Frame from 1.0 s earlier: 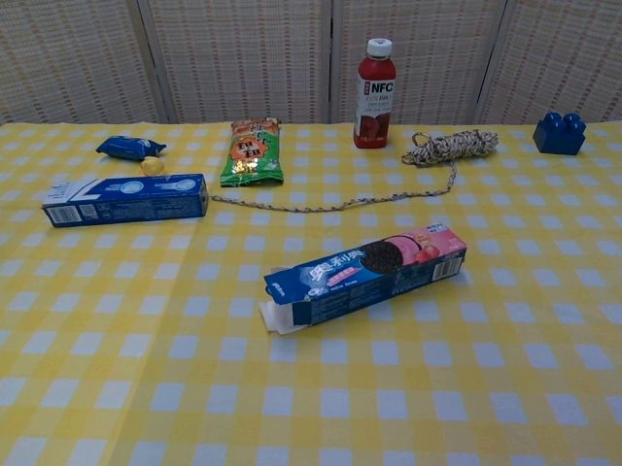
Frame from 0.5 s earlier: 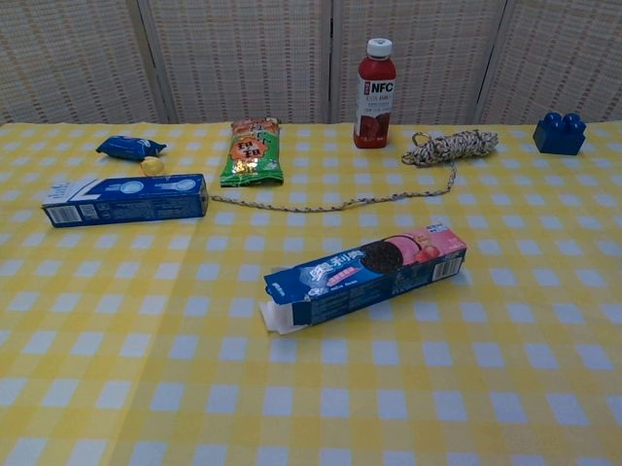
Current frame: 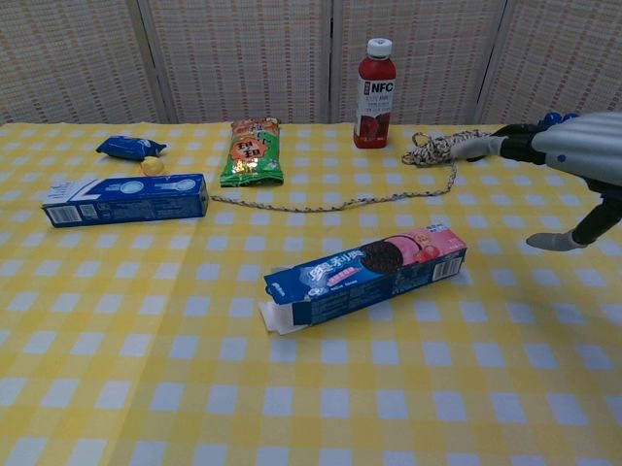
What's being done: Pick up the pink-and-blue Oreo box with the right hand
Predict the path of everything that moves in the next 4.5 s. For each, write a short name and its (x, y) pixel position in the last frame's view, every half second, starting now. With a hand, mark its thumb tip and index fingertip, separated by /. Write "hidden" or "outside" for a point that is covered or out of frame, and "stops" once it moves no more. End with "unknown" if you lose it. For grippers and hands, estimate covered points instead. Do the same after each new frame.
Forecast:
pink-and-blue Oreo box: (370, 276) (370, 276) (370, 276) (382, 241) (417, 194) (430, 179) (437, 158) (420, 122) (391, 79) (367, 137)
small blue snack packet: hidden hidden hidden hidden hidden hidden hidden (385, 206) (357, 185) (362, 203)
five-fingered robot hand: (528, 241)/(452, 151) (454, 263)/(384, 193) (434, 278)/(382, 235) (447, 240)/(404, 204) (474, 172)/(422, 149) (482, 134)/(418, 119) (476, 109)/(406, 97) (464, 70)/(396, 57) (451, 25)/(384, 13) (426, 112)/(359, 65)

